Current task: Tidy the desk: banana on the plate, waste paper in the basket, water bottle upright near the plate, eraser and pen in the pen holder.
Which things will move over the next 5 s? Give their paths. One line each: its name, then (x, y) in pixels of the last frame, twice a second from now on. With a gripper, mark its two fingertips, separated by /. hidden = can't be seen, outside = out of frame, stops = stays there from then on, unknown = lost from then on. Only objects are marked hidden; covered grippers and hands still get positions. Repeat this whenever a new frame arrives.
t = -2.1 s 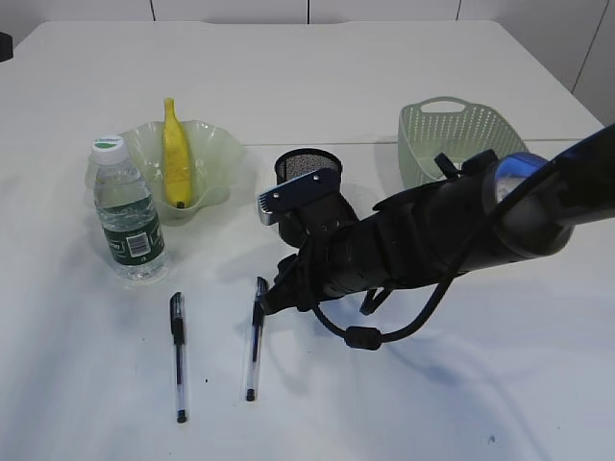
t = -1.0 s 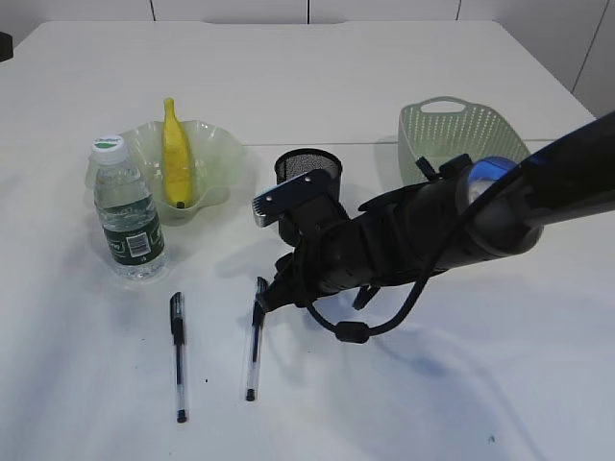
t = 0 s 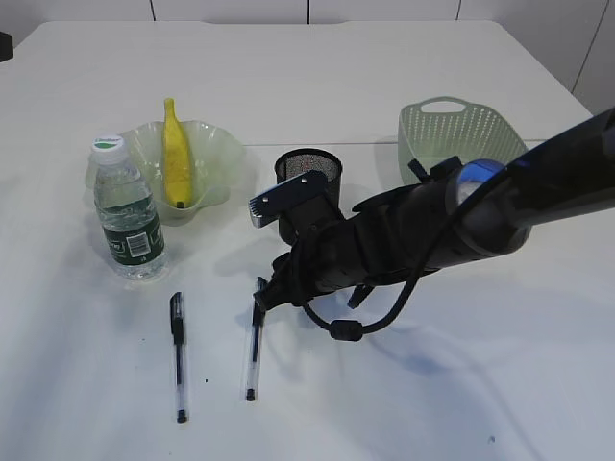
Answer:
robot's right gripper: (272, 289)/(292, 276) (272, 295)/(292, 281) (272, 295)/(291, 281) (274, 293)/(289, 283) (275, 291)/(287, 283) (276, 291)/(287, 283) (275, 290)/(286, 282) (267, 261)/(279, 253) (244, 191)/(257, 185) (256, 117)/(270, 112) (291, 123)/(304, 118)

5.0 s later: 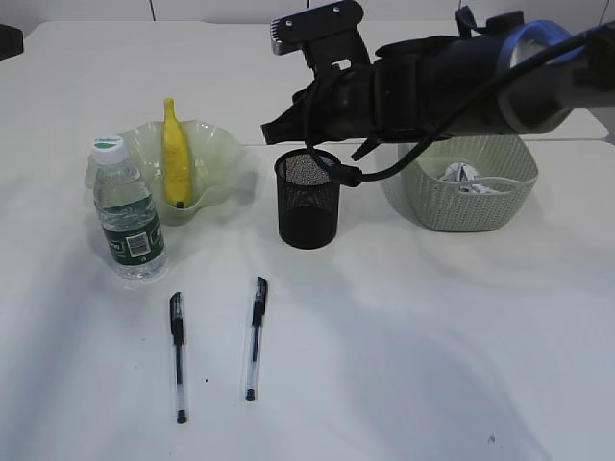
robot's right gripper: (292, 120)/(304, 115) (292, 156)/(304, 151) (292, 157)/(304, 151) (290, 157)/(306, 149) (290, 157)/(306, 148) (291, 157)/(309, 148) (292, 157)/(310, 147) (289, 159)/(308, 150) (295, 159)/(313, 150) (302, 133)/(321, 124) (292, 130)/(311, 122)

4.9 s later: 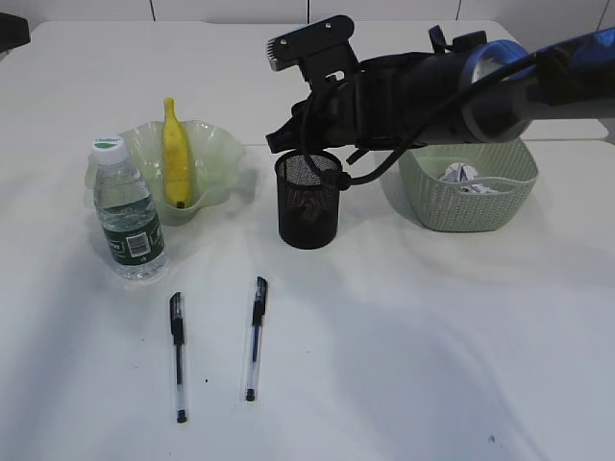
robot's left gripper: outside/(18, 28) outside/(24, 25) outside/(26, 24) (1, 18)/(39, 17) (2, 18)/(39, 17) (2, 18)/(39, 17) (9, 14)/(45, 14) (10, 14)/(45, 13) (10, 14)/(45, 13) (14, 12)/(49, 11) (21, 11)/(54, 11)
robot's right gripper: (296, 130)/(315, 122) (290, 129)/(309, 121) (290, 112)/(309, 104) (289, 112)/(309, 104) (290, 113)/(309, 103) (290, 113)/(309, 103) (289, 113)/(308, 103) (295, 112)/(315, 104) (287, 115)/(308, 108) (308, 157)/(329, 149) (328, 168)/(349, 160)

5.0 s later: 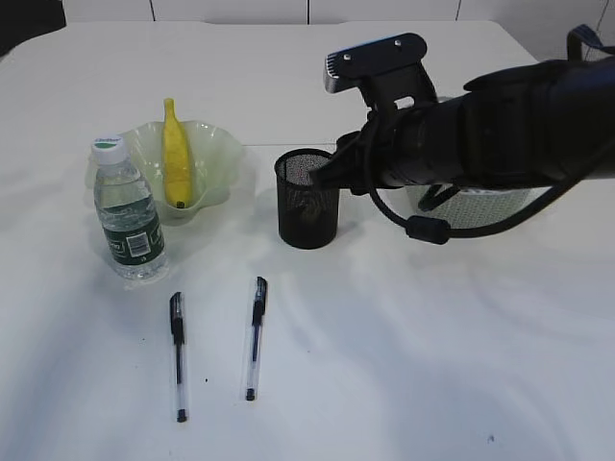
robot's left gripper: (21, 11)/(54, 11) (27, 32)/(59, 37) outside outside outside outside outside outside outside outside/(16, 292) (23, 291)/(50, 283)
robot's right gripper: (328, 168)/(349, 160) (331, 175)/(353, 166) (324, 180)/(346, 170) stops

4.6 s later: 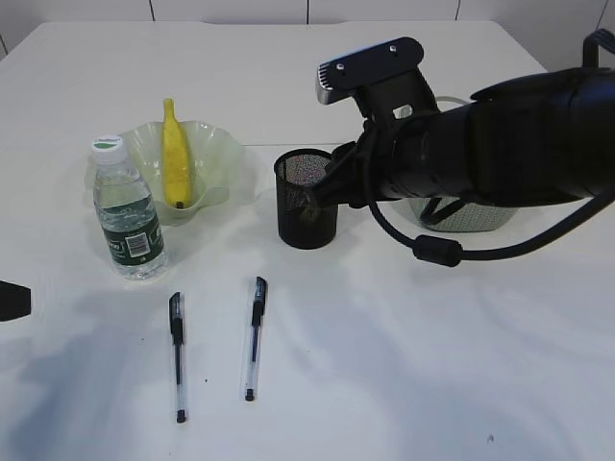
robot's left gripper: outside/(21, 297) (25, 287)/(51, 279) (59, 271)/(80, 262) (95, 245)/(119, 238) (99, 238)/(122, 229) (110, 222)/(130, 208) (119, 229)/(138, 221) (119, 231)/(137, 224) (136, 259)/(160, 254) (126, 264)/(153, 262) (132, 275)/(160, 277)

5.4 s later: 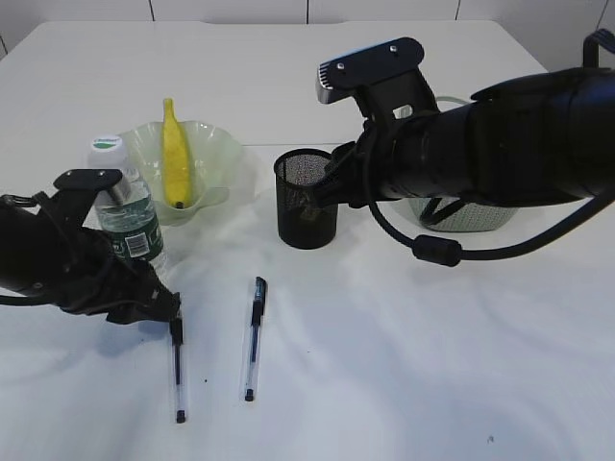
robot's left gripper: (149, 300)/(177, 305) (142, 296)/(171, 302) (157, 291)/(186, 299) (148, 276)/(178, 284) (146, 274)/(177, 282) (149, 287)/(179, 294) (161, 303)/(191, 310) (168, 303)/(198, 311) (168, 318)/(198, 326) (173, 318)/(196, 325) (177, 323)/(192, 329)

